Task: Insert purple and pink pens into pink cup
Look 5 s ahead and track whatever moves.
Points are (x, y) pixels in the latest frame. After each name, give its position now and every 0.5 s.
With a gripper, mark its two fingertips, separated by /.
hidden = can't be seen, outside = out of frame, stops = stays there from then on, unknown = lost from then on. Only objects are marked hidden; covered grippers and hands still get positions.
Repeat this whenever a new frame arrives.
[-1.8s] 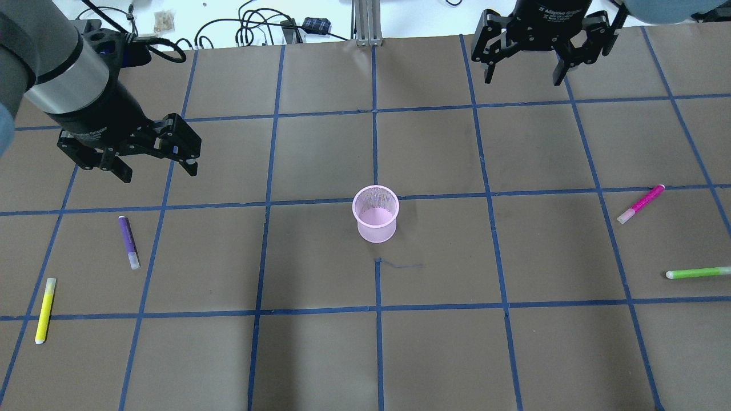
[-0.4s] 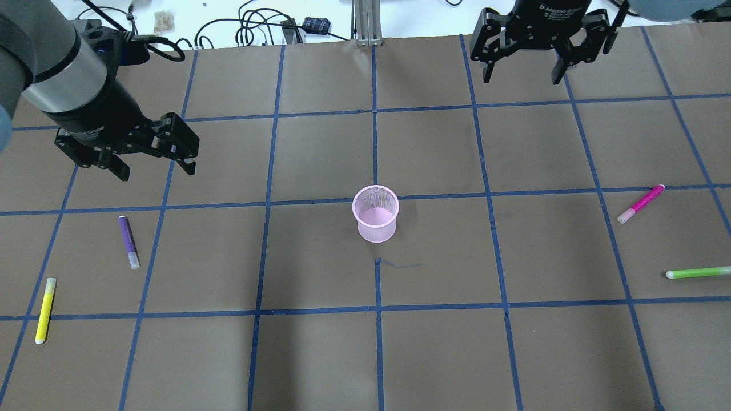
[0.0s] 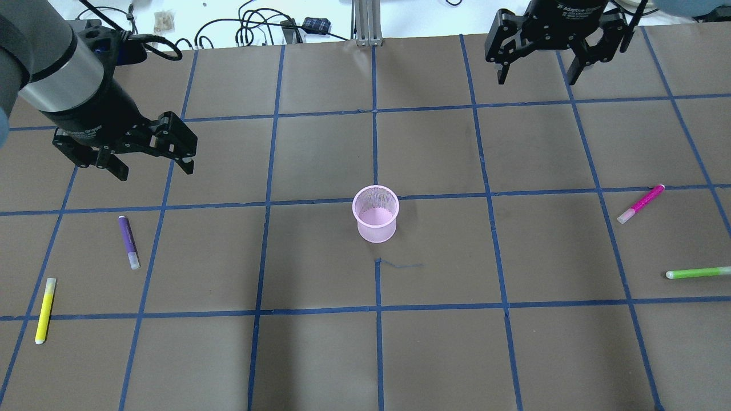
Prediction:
purple pen: (129, 242) (129, 242) (129, 242) (129, 242) (129, 242) (129, 242) (129, 242) (129, 242) (129, 242) (131, 241) (125, 213)
pink pen: (641, 203) (641, 203) (641, 203) (641, 203) (641, 203) (641, 203) (641, 203) (641, 203) (641, 203) (639, 191) (579, 153)
robot's left gripper: (130, 176)/(190, 170) (127, 174)/(186, 168) (95, 171)/(149, 158) (69, 190)/(118, 171) (74, 204)/(118, 185) (86, 223)/(126, 205) (92, 231)/(129, 213) (103, 233)/(135, 217) (113, 232)/(132, 222) (122, 225)/(129, 221) (111, 197)/(119, 193)
robot's right gripper: (503, 80)/(567, 81) (582, 87)/(645, 81) (697, 101)/outside outside outside/(723, 117) (720, 180)/(689, 144) (679, 201)/(650, 170) (667, 208)/(641, 180) (655, 201)/(645, 190) (651, 174)/(646, 168) (603, 138)/(598, 131)

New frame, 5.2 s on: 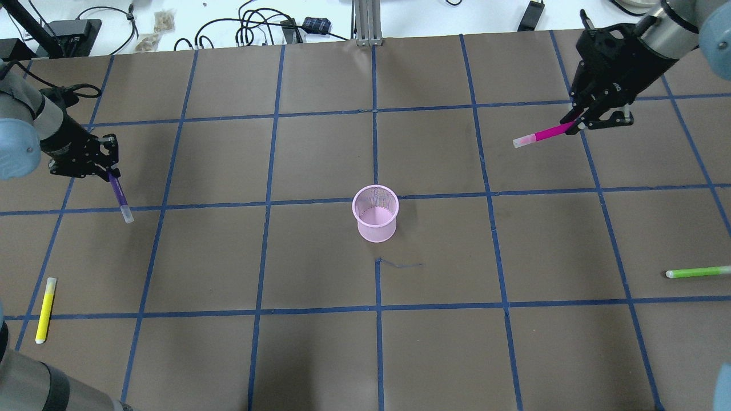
purple pen: (121, 196) (143, 168) (166, 139) (197, 130) (224, 129) (243, 131) (276, 133) (316, 150) (347, 171) hidden hidden
pink pen: (544, 135) (480, 151) (416, 168) hidden hidden (376, 204) (377, 204) (377, 204) (377, 204) hidden hidden
robot's left gripper: (110, 179)/(118, 176) (121, 137)/(129, 134) (154, 111)/(162, 108) (184, 104)/(193, 101) (208, 105)/(216, 101) (220, 107)/(228, 103) (264, 111)/(272, 106) (314, 136)/(322, 131) (333, 154)/(341, 149) (347, 171)/(355, 166) (337, 181)/(372, 159)
robot's right gripper: (571, 133)/(567, 125) (486, 140)/(483, 132) (427, 167)/(426, 159) (406, 192)/(405, 184) (406, 199)/(404, 185) (424, 189)/(423, 149) (467, 150)/(477, 106) (506, 128)/(531, 85) (500, 124)/(547, 100) (493, 121)/(552, 116) (499, 125)/(561, 127)

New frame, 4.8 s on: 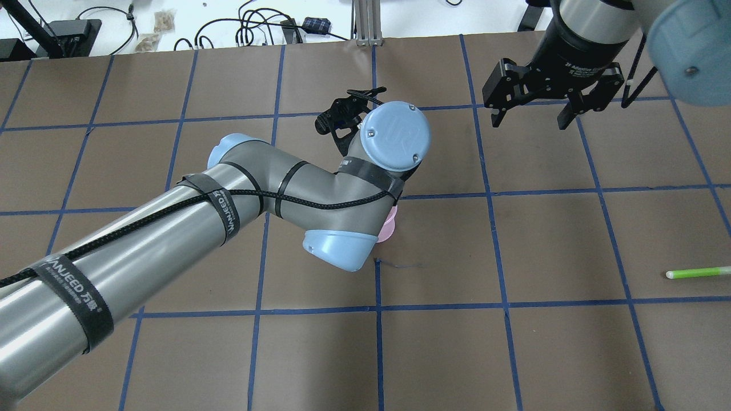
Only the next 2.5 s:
robot's left gripper: (342, 178)/(365, 163) (336, 181)/(374, 157) (290, 153)/(335, 138) (196, 142)/(249, 137) (161, 155)/(218, 150) (153, 165)/(210, 161)

